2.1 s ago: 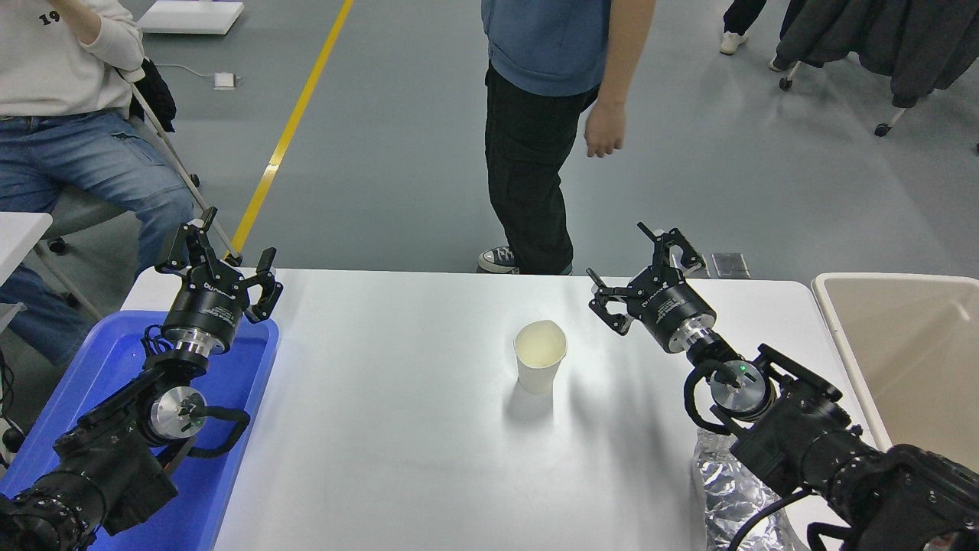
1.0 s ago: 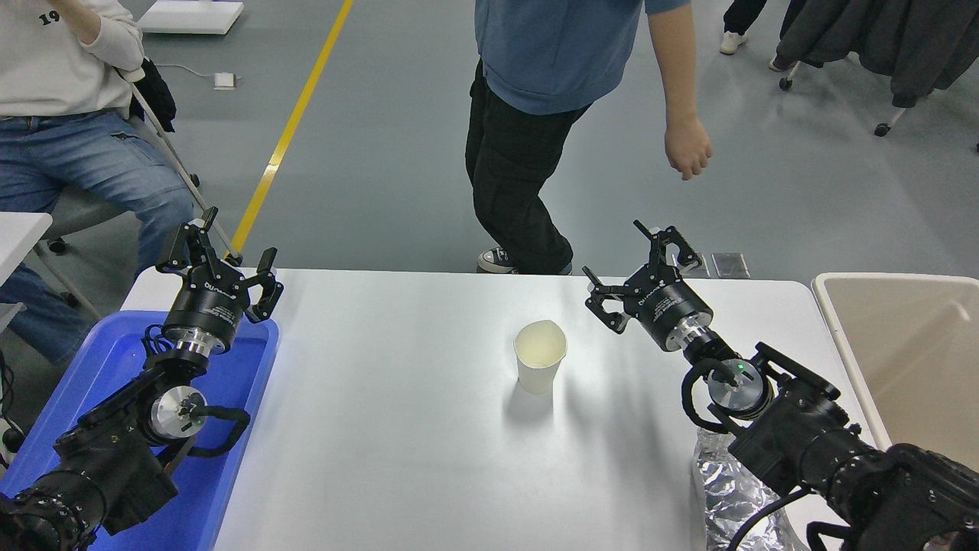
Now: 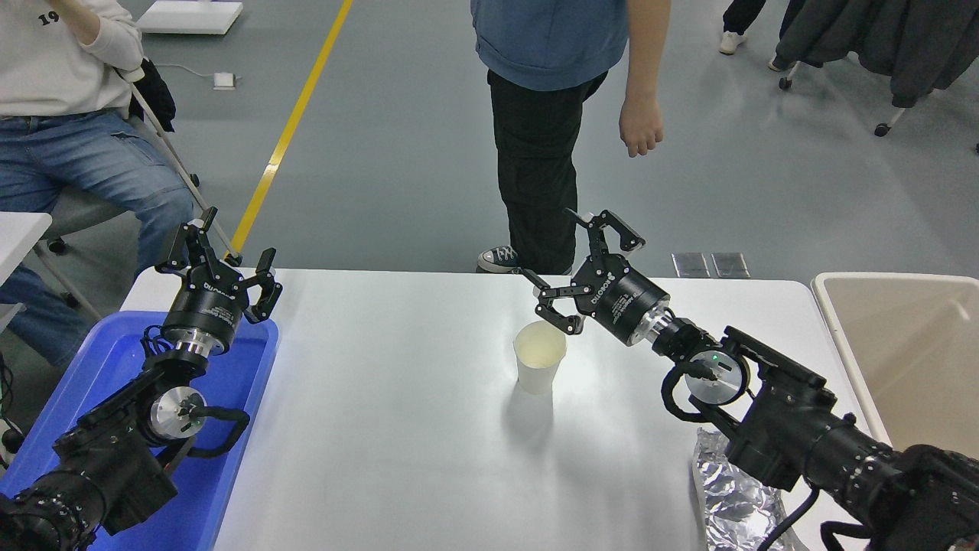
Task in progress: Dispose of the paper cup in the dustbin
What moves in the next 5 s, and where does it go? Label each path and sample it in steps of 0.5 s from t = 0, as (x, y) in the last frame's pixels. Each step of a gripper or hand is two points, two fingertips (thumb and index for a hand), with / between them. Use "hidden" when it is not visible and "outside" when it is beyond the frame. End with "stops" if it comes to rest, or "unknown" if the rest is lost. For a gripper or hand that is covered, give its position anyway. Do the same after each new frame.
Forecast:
white paper cup: (540, 355) (540, 355) (540, 355) (540, 355) (540, 355) (540, 355) (540, 355) (542, 356) (541, 356) (529, 353) (535, 328)
standing person's left hand in image: outside outside (448, 51)/(438, 58) outside outside (457, 63)/(450, 70) outside (441, 67)/(433, 78) (453, 60)/(448, 67) outside outside
standing person's right hand in image: (624, 145)/(632, 156) (518, 134)/(524, 143) (511, 128)/(517, 138) (562, 142)/(567, 153) (541, 138)/(544, 148) (476, 117)/(480, 124) (518, 129)/(523, 139) (515, 137)/(518, 147) (522, 138)/(525, 147) (502, 141)/(506, 150) (478, 137)/(483, 146)
robot's right gripper: (566, 208)/(527, 263) (509, 218)/(494, 281) (488, 254)/(508, 304) (510, 290)/(548, 319) (530, 316)/(574, 332) (528, 334)/(573, 342) (524, 336)/(568, 342) (537, 346)/(560, 348) (553, 352)/(553, 352) (542, 353)/(542, 353) (539, 329)/(539, 329)

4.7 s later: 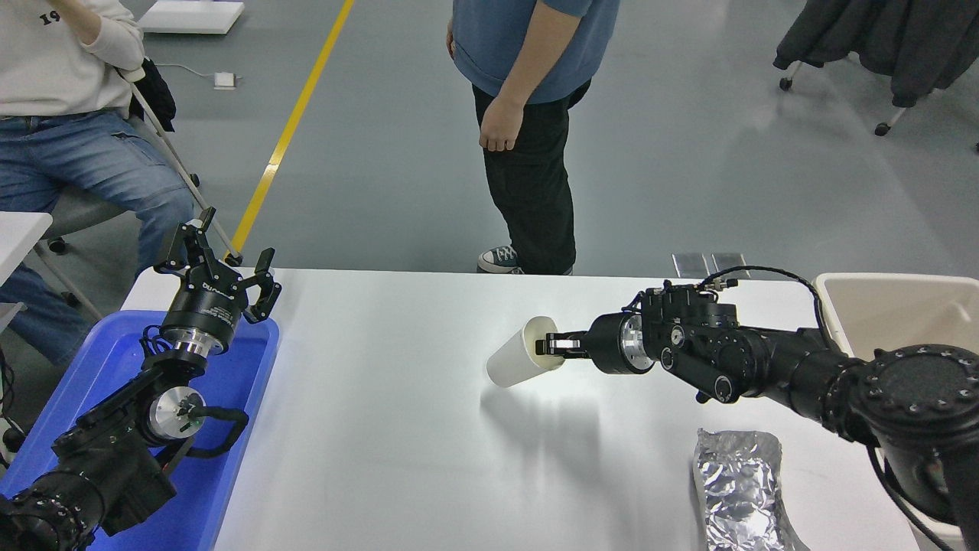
white paper cup: (523, 352) (541, 314) (590, 260) (724, 182) hidden hidden hidden (974, 453) hidden hidden hidden
standing person's right hand in image: (482, 141)/(486, 150) (476, 135)/(480, 144) (464, 130)/(469, 139) (484, 133)/(490, 142) (499, 134)/(505, 143) (476, 123)/(482, 132) (458, 117)/(464, 126) (496, 129)/(502, 138) (492, 122)/(498, 131) (510, 120)/(515, 129) (538, 115)/(543, 124)
robot's right gripper: (534, 351)/(534, 351) (550, 310)/(550, 310) (602, 254)/(602, 254) (731, 184)/(731, 184) outside outside outside outside outside/(974, 512) outside/(943, 449) (894, 245)/(845, 293)

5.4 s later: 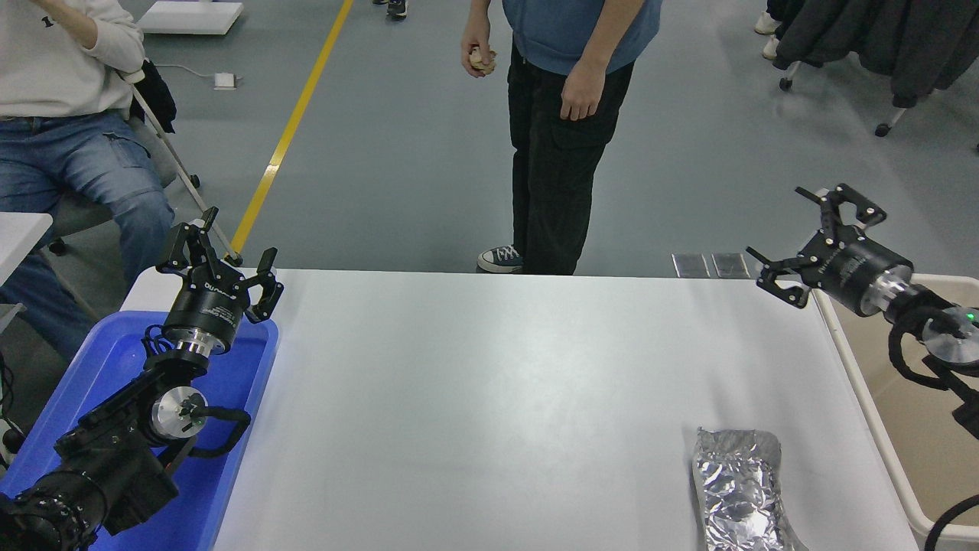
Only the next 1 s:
standing person's left hand in image: (486, 63)/(476, 75) (518, 57)/(509, 67) (580, 87)/(569, 98)
standing person's right hand in image: (561, 110)/(566, 119) (617, 118)/(618, 128) (714, 126)/(712, 136)
robot's right gripper: (775, 182)/(729, 237) (642, 189)/(606, 246) (588, 206)/(559, 262)

